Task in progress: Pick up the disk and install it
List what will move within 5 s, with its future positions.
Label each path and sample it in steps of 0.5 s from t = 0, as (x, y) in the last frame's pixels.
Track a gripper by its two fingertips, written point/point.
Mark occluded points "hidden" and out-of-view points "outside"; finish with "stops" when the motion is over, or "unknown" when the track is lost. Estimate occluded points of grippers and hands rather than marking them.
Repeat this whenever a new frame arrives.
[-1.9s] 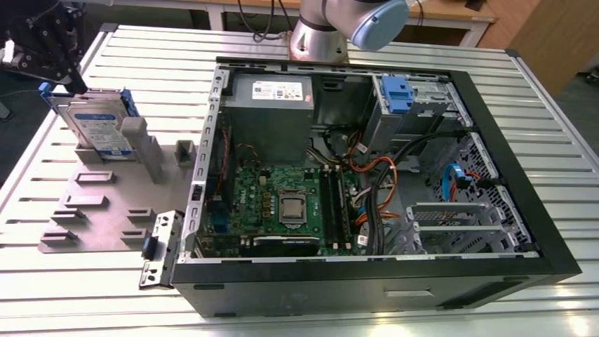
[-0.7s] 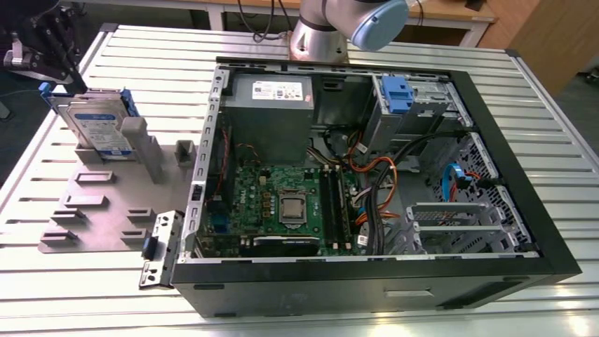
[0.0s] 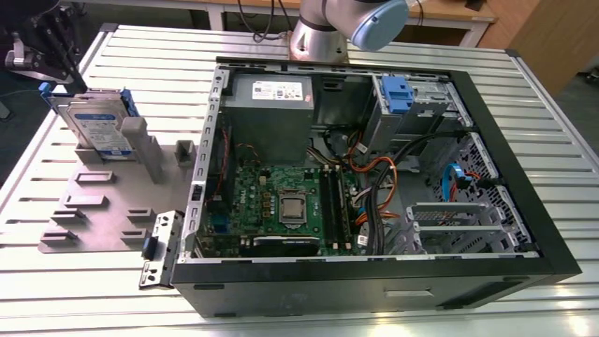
gripper: (79, 93)/(79, 93) (80, 91)/(80, 92) (82, 92)/(82, 92) (84, 92)/(84, 93) (84, 92)/(84, 93) (84, 92)/(84, 93) (85, 92)/(84, 94) (87, 87)/(81, 99) (89, 81)/(78, 102) (90, 83)/(79, 104) (93, 88)/(82, 109)

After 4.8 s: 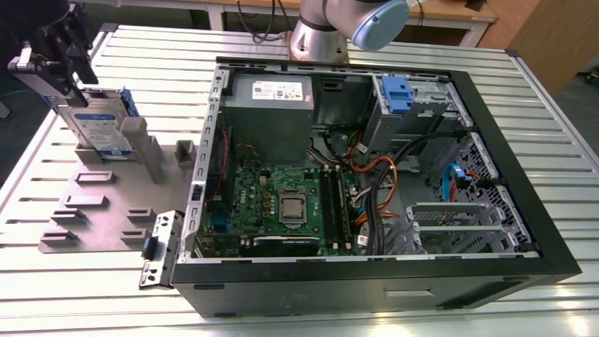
gripper: (92, 86)/(81, 107) (94, 91)/(84, 112) (97, 96)/(87, 116) (98, 98)/(88, 118) (98, 98)/(88, 118) (98, 99)/(89, 118) (97, 102)/(90, 116) stops

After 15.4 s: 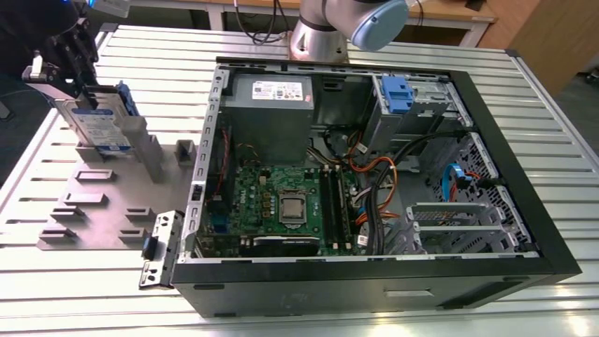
hard disk in blue caddy: (96, 119) (95, 117) (94, 113) (91, 109) (89, 105) (87, 101) (86, 100) (85, 97) (82, 91) (79, 85) (79, 85)
gripper: (96, 97)/(89, 109) (94, 95)/(88, 107) (92, 91)/(86, 103) (88, 85)/(82, 97) (84, 78)/(77, 90) (84, 77)/(77, 89) (83, 76)/(76, 88) (81, 72)/(74, 84) (77, 66)/(70, 77) (72, 58)/(65, 70) (72, 57)/(64, 69)

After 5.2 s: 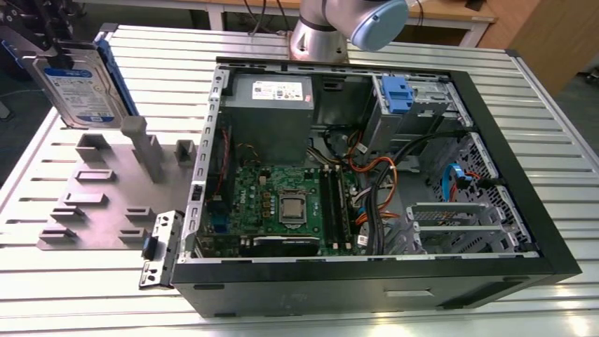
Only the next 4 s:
hard disk in blue caddy: (79, 85) (78, 83) (76, 80) (74, 75) (71, 67) (68, 61) stops
gripper: (72, 57)/(64, 69) (72, 57)/(64, 69) (70, 53)/(62, 65) (66, 46)/(58, 58) (61, 37)/(52, 49) (55, 28)/(46, 40) stops

